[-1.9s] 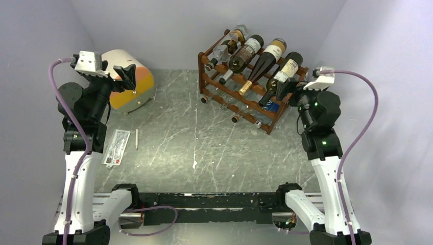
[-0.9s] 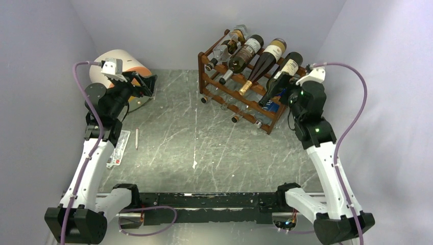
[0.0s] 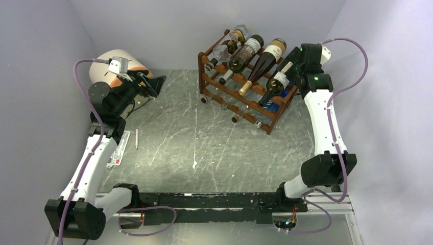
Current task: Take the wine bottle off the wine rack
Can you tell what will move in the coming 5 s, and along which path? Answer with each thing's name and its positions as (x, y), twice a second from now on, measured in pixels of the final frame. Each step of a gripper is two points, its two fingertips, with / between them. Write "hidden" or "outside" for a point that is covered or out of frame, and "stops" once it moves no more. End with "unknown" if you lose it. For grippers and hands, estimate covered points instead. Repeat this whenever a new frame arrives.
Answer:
dark green wine bottle with black neck: (283, 76) (283, 76) (283, 76) (281, 76) (286, 68) (285, 66) (267, 68) (238, 74) (231, 77) (228, 77) (218, 77)
robot's left gripper: (150, 71)/(166, 77) (154, 73)/(169, 78) (155, 73)/(170, 79) (155, 74)/(170, 79) (157, 75)/(172, 80) (173, 82)/(186, 87) (207, 101)/(217, 119) (217, 98)/(233, 118) (223, 87)/(239, 102) (229, 89)/(237, 96) (226, 83)/(233, 89)
robot's right gripper: (281, 67)/(297, 81) (277, 68)/(290, 81) (275, 70)/(285, 83) (278, 68)/(284, 82) (285, 59)/(286, 75) (283, 55)/(281, 71) (266, 57)/(264, 75) (236, 63)/(235, 81) (228, 67)/(227, 85) (225, 69)/(223, 87) (226, 65)/(224, 87)

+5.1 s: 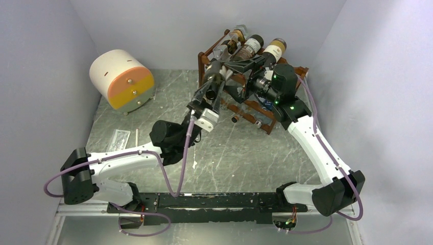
dark green wine bottle with black neck: (214, 78) (178, 103) (157, 101) (153, 95) stops
robot's left gripper: (217, 76)/(225, 81) (171, 57)/(180, 59) (150, 71)/(158, 72) (144, 69)/(150, 69) (148, 70)/(154, 70) (142, 65)/(162, 65) (127, 61)/(150, 63) (151, 76)/(170, 84) (159, 77)/(176, 86) stops
robot's right gripper: (226, 64)/(224, 86) (229, 62)/(233, 80) (241, 77)/(257, 81) (247, 90)/(266, 91) (247, 92)/(266, 94) (246, 94)/(266, 95) (250, 98)/(270, 99) (255, 73)/(274, 81) (257, 64)/(270, 77) (254, 63)/(264, 76) (254, 63)/(260, 74)

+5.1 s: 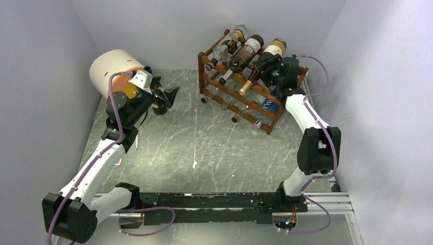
brown wine bottle with gold foil: (265, 63) (267, 65) (269, 65) (273, 63) (276, 62) (274, 63) (265, 65) (252, 73) (244, 81) (233, 89) (212, 107)
robot's left gripper: (162, 78)/(179, 87) (167, 79)/(184, 90) (172, 83)/(188, 94) (176, 84)/(192, 96) (178, 85)/(194, 98) (203, 92)/(216, 112) (246, 87)/(258, 110) (259, 93)/(267, 112) (261, 90)/(268, 103) (256, 97)/(260, 104) (226, 102)/(231, 108)
robot's right gripper: (254, 63)/(259, 74) (257, 63)/(260, 74) (262, 62)/(264, 73) (264, 61)/(265, 72) (268, 58)/(269, 69) (267, 59)/(266, 72) (264, 58)/(262, 71) (243, 73)/(244, 87) (237, 78)/(240, 92) (228, 86)/(232, 100) (204, 100)/(214, 118)

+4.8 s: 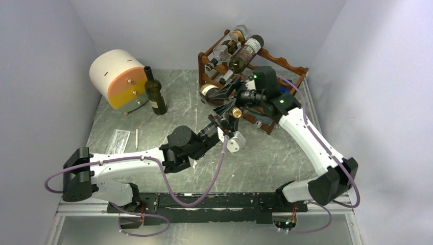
brown wine bottle with gold foil: (218, 97) (200, 116) (178, 125) (148, 109) (143, 106) stops
robot's left gripper: (238, 101)/(242, 107) (211, 105)/(217, 110) (181, 99)/(187, 102) (134, 78)/(141, 78) (126, 76)/(131, 76) (133, 77)/(138, 78) (118, 67)/(141, 72) (136, 69)/(160, 81) (174, 81)/(192, 96) (177, 83)/(194, 97) (178, 83)/(194, 98)
robot's right gripper: (210, 98)/(216, 111) (204, 87)/(216, 103) (222, 78)/(238, 84) (238, 88)/(258, 87) (238, 92)/(258, 90) (237, 94)/(257, 93) (239, 96)/(258, 95) (241, 93)/(261, 95) (259, 58)/(272, 70) (250, 48)/(259, 62) (242, 48)/(248, 62)

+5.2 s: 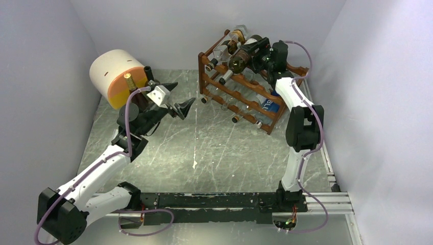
olive wine bottle with silver neck: (244, 58) (243, 58) (248, 54) (255, 55) (243, 76) (221, 93) (213, 98) (212, 100) (203, 101) (190, 101) (172, 97)
robot's left gripper: (179, 83)/(195, 98) (180, 84)/(196, 98) (180, 84)/(196, 98) (187, 90)/(201, 107) (191, 98)/(204, 118) (195, 103)/(208, 125) (214, 109)/(222, 127) (216, 106)/(223, 119) (217, 106)/(220, 113) (194, 86)/(201, 91) (164, 74)/(172, 76)
robot's right gripper: (241, 47)/(246, 61) (240, 46)/(242, 59) (246, 39)/(246, 53) (254, 42)/(251, 57) (239, 57)/(235, 72) (214, 76)/(212, 92) (202, 84)/(202, 101) (203, 85)/(203, 103) (205, 85)/(204, 106) (211, 94)/(215, 116) (216, 94)/(226, 109)

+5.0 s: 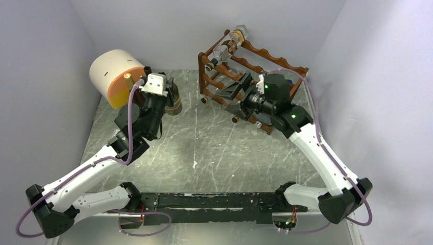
olive wine bottle with silver neck: (171, 97) (170, 102) (169, 101) (163, 107) stops
robot's left gripper: (164, 75)/(172, 76) (166, 80)/(173, 81) (162, 74)/(169, 75) (159, 88)/(165, 88) (153, 86)/(161, 86) (143, 77)/(162, 78) (150, 74)/(174, 82) (134, 74)/(160, 80) (142, 75)/(166, 83) (145, 75)/(169, 84) (146, 75)/(169, 84)
robot's right gripper: (217, 93)/(227, 108) (243, 88)/(260, 89) (261, 92)/(283, 92) (256, 93)/(277, 93) (249, 99)/(269, 99) (244, 103)/(263, 103) (247, 101)/(267, 102) (233, 89)/(252, 92) (230, 56)/(245, 66) (229, 45)/(240, 58) (226, 40)/(234, 54)

